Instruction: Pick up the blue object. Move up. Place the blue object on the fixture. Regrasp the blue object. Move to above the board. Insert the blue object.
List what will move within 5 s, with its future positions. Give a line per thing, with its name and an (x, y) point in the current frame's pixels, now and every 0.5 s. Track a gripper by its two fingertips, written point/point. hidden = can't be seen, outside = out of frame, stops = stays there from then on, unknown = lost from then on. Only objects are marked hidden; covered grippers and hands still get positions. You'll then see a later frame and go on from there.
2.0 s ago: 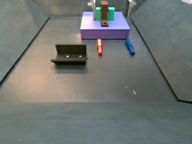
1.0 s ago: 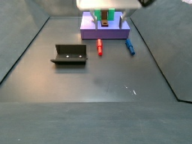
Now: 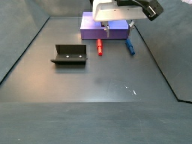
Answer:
blue peg: (130, 47) (130, 47) (130, 47) (130, 47) (130, 47) (130, 46) (131, 45) (131, 46) (132, 47) (136, 36) (126, 32)
gripper: (108, 36)/(127, 34) (112, 36)/(131, 35) (116, 38)/(134, 37) (117, 41)/(135, 41) (118, 43)/(135, 42) (122, 43)/(133, 43) (124, 41)/(131, 41) (124, 42)/(132, 42) (125, 43)/(133, 43) (127, 33)/(135, 33) (118, 28)/(127, 28)

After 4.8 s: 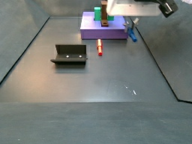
blue peg: (132, 34) (118, 29) (105, 32) (92, 33) (81, 32) (75, 37) (71, 42) (71, 44) (71, 46) stops
gripper: (123, 31)/(132, 31) (111, 25)/(120, 26) (98, 27)/(108, 28) (86, 27)/(96, 29) (75, 26)/(85, 27) (64, 27)/(74, 28) (66, 35)/(76, 37) (66, 38)/(75, 40) (63, 38)/(73, 39) (65, 38)/(75, 39) (60, 38)/(81, 40)

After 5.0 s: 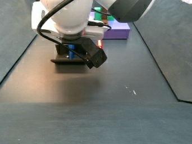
gripper: (60, 38)/(81, 40) (59, 35)/(81, 38) (41, 24)/(66, 28) (37, 24)/(62, 27) (38, 24)/(63, 26) (47, 25)/(72, 25) (53, 26)/(77, 27) (57, 36)/(79, 37) (60, 39)/(82, 40) (62, 40)/(83, 41) (62, 41)/(83, 42)

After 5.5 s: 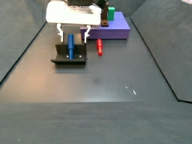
blue peg: (71, 46) (73, 45) (74, 45) (74, 46) (71, 27) hidden hidden hidden hidden hidden hidden
gripper: (63, 42)/(84, 43) (68, 41)/(78, 41) (68, 40)/(77, 41) (69, 42)/(78, 43) (65, 22)/(76, 23) outside outside outside outside outside outside

